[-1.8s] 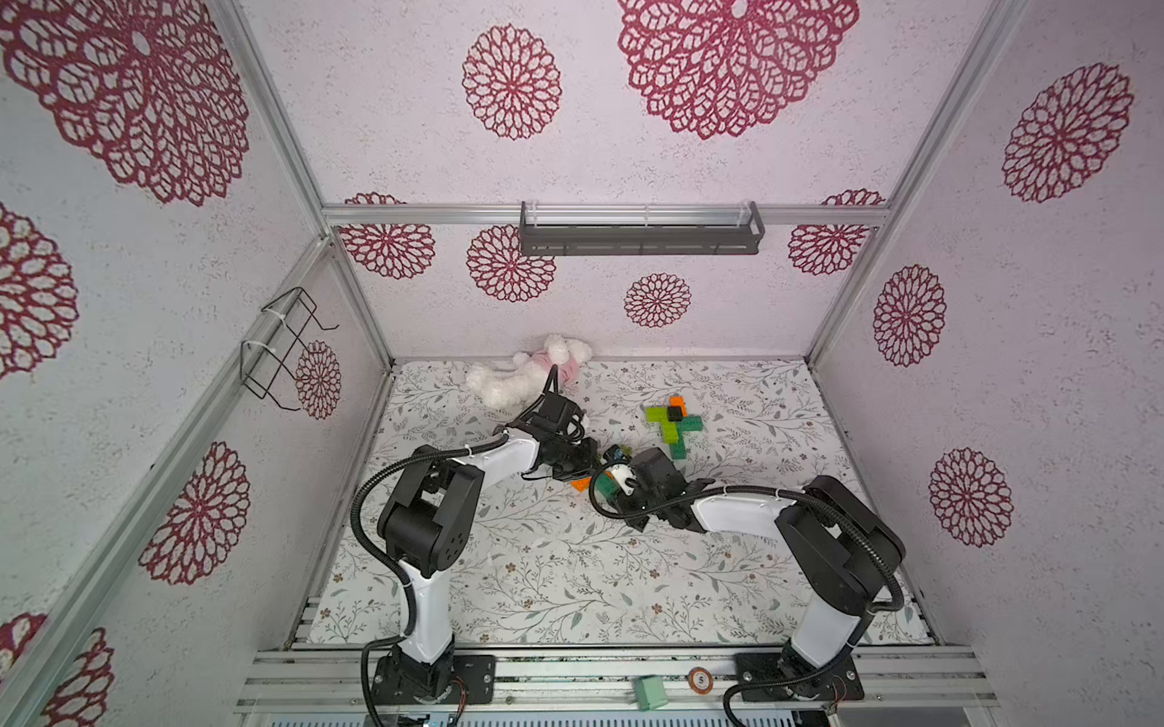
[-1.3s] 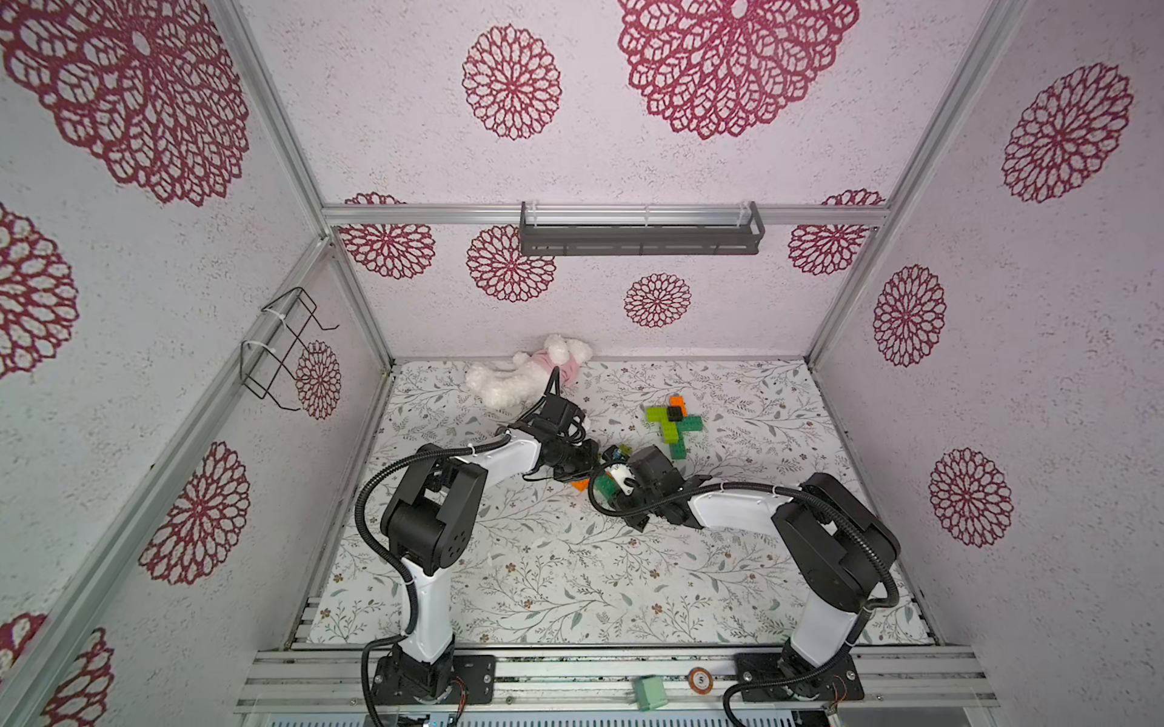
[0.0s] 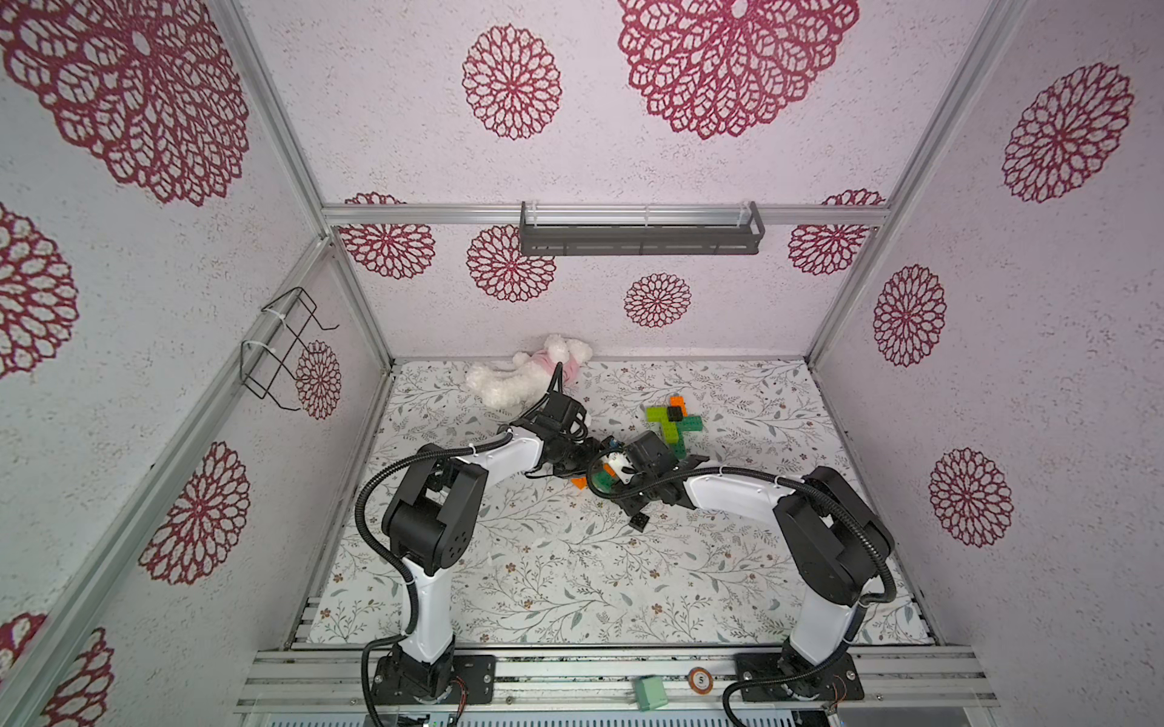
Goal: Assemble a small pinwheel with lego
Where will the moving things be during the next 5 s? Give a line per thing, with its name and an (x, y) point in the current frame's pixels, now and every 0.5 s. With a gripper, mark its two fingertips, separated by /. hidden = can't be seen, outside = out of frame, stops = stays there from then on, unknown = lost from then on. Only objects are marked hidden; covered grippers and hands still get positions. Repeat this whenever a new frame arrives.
robot's left gripper: (600, 470)/(601, 470) (598, 474)/(599, 474) (600, 466)/(602, 466) (582, 456)/(584, 455) (577, 455)/(579, 454) (577, 456)/(579, 455) (574, 459)/(576, 458) (575, 460)/(577, 459) (588, 464)/(590, 463) (597, 459)/(599, 458) (603, 454)/(605, 453)
robot's right gripper: (612, 497)/(622, 489) (616, 495)/(627, 487) (615, 490)/(625, 482) (608, 487)/(619, 479) (609, 493)/(619, 485) (596, 475)/(607, 468) (599, 479)/(611, 473) (602, 478)/(614, 471) stops

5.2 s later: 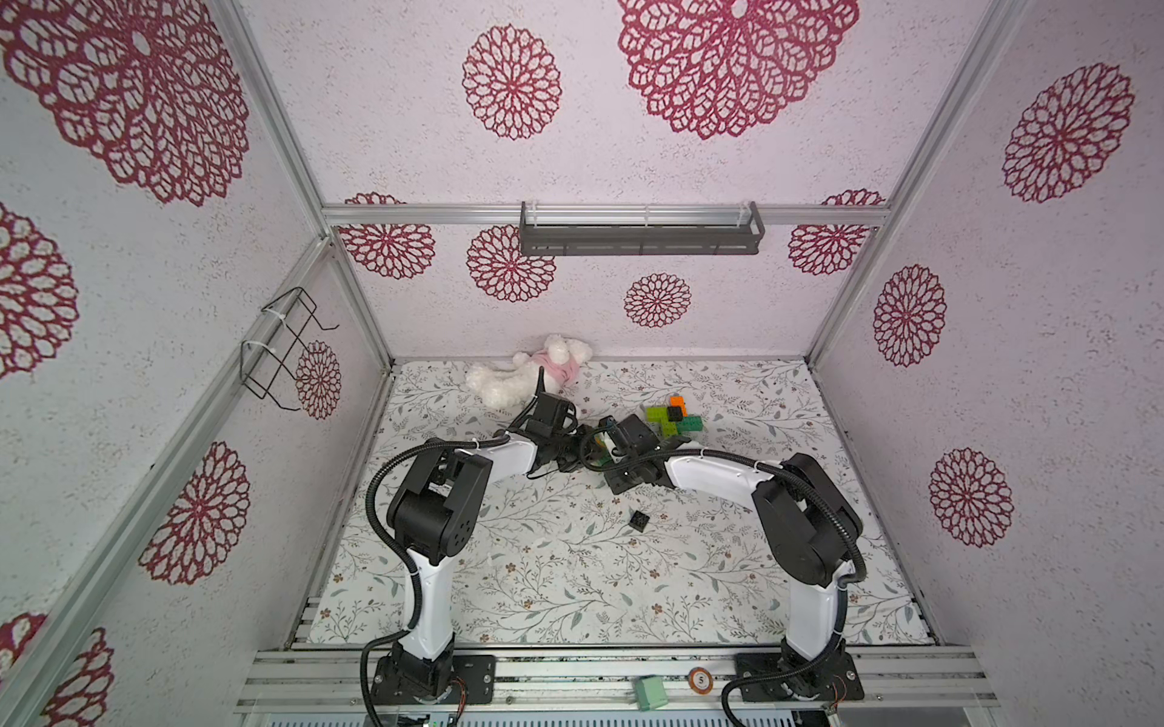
robot's left gripper: (602, 453)/(604, 452) (600, 454)/(602, 453) (600, 454)/(601, 453) (604, 452)/(605, 451) (604, 424)/(605, 423) (513, 427)/(552, 416) (510, 449)/(551, 444) stops
robot's right gripper: (608, 477)/(620, 471) (608, 476)/(620, 471) (607, 477)/(620, 471) (601, 476)/(626, 465) (625, 469)/(660, 464) (637, 504)/(669, 510) (619, 517)/(647, 525) (620, 514)/(642, 517) (621, 515)/(639, 516) (623, 515)/(638, 515) (611, 473)/(625, 470)

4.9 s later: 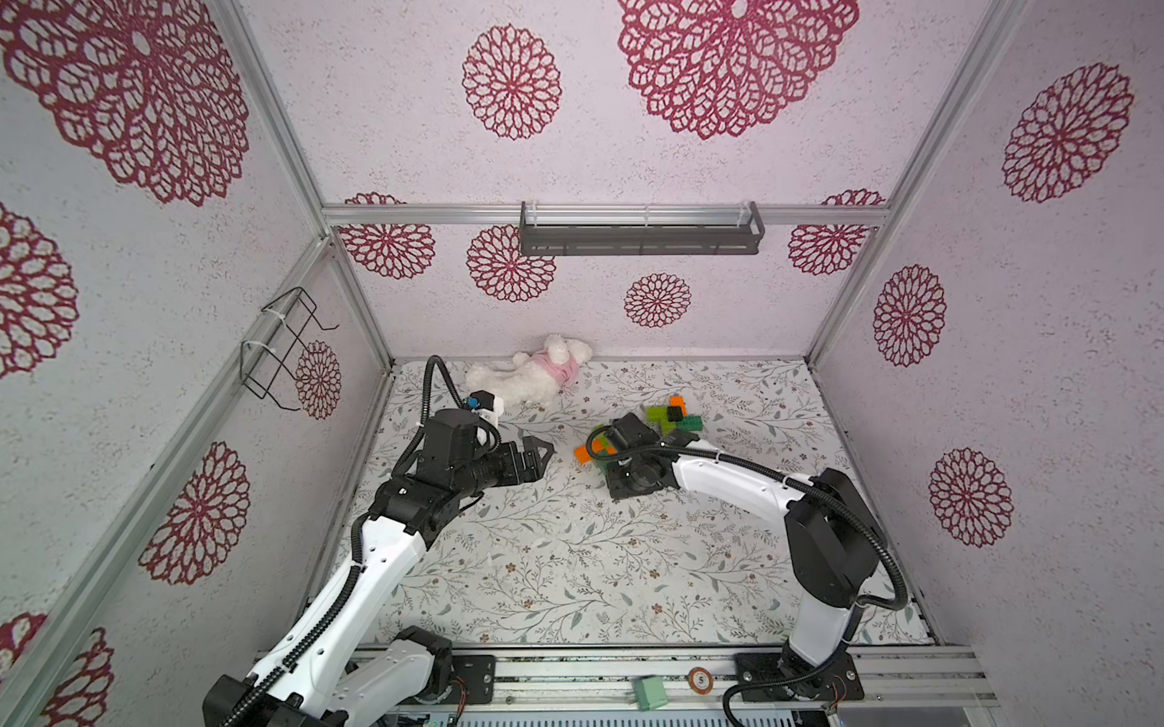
robot's right gripper: (612, 487)/(627, 484) (604, 444)/(616, 439) (601, 439)/(613, 434) (599, 442)/(610, 437) (600, 443)/(611, 438) (599, 443)/(611, 438) (601, 446)/(612, 441) (602, 449)/(614, 445) (600, 465)/(618, 461) (603, 461)/(613, 459) (610, 461)/(612, 461)

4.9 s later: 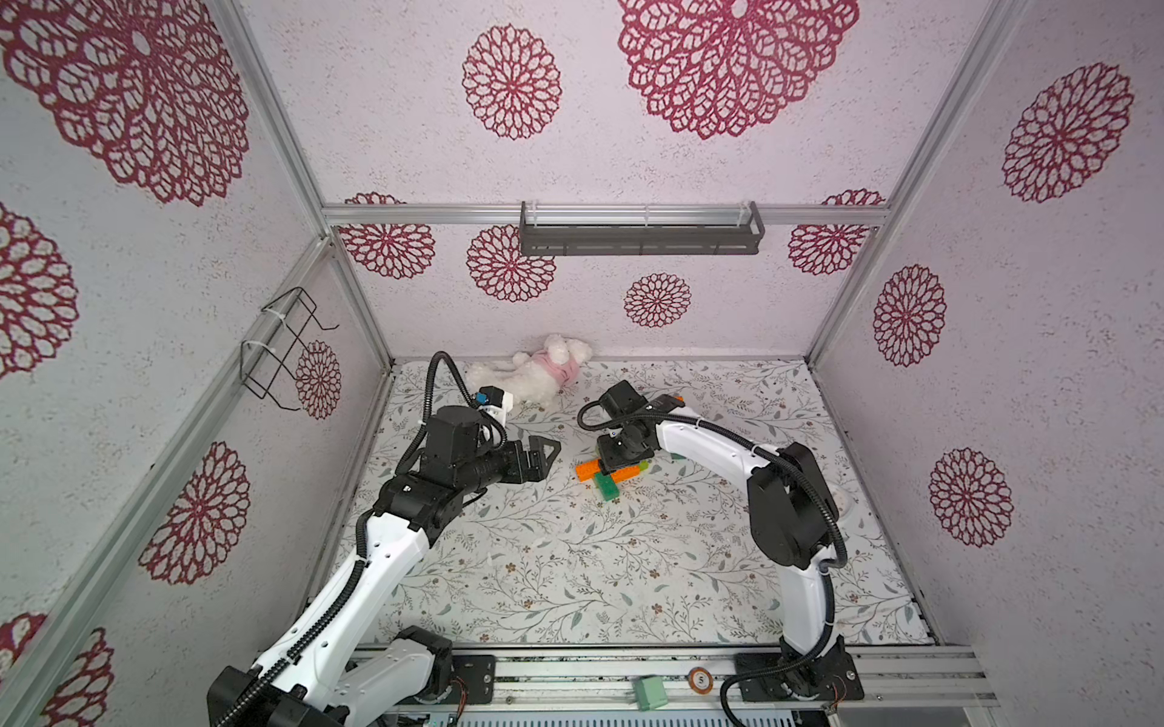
robot's left gripper: (520, 447)/(560, 447) (521, 447)/(561, 448) (521, 447)/(560, 447) (508, 468)/(548, 466) (502, 475)/(542, 470) (494, 470)/(535, 463) stops
robot's right gripper: (610, 461)/(613, 460) (610, 463)/(612, 462) (607, 459)/(610, 458) (625, 433)/(627, 433) (629, 454)/(630, 453) (643, 500)/(645, 500) (615, 485)/(634, 483) (600, 464)/(625, 462) (602, 462)/(620, 461) (604, 464)/(619, 463) (601, 442)/(614, 442)

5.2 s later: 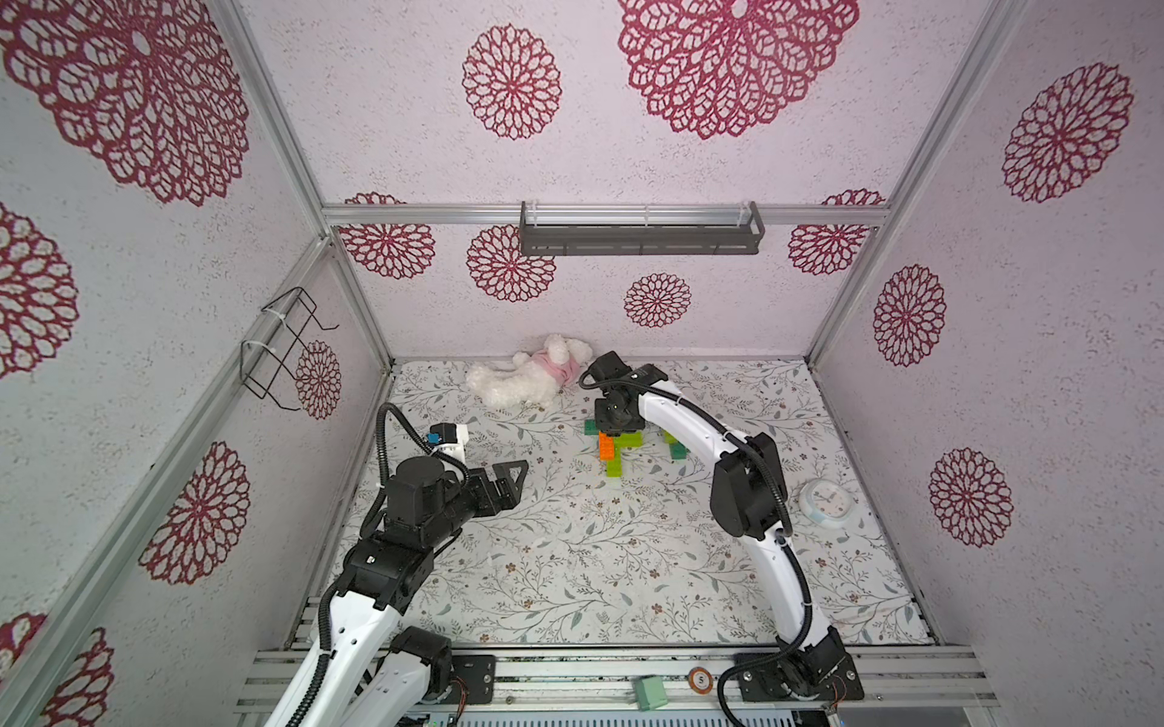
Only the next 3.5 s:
robot's left gripper: (487, 472)/(527, 465) (487, 473)/(527, 466) (484, 472)/(524, 463) (384, 488)/(424, 452) (372, 503)/(415, 477) (382, 467)/(426, 446) stops
robot's right gripper: (607, 425)/(620, 425) (618, 420)/(631, 421) (606, 414)/(638, 414) (709, 399)/(760, 407) (773, 461)/(823, 476) (756, 466)/(803, 475) stops

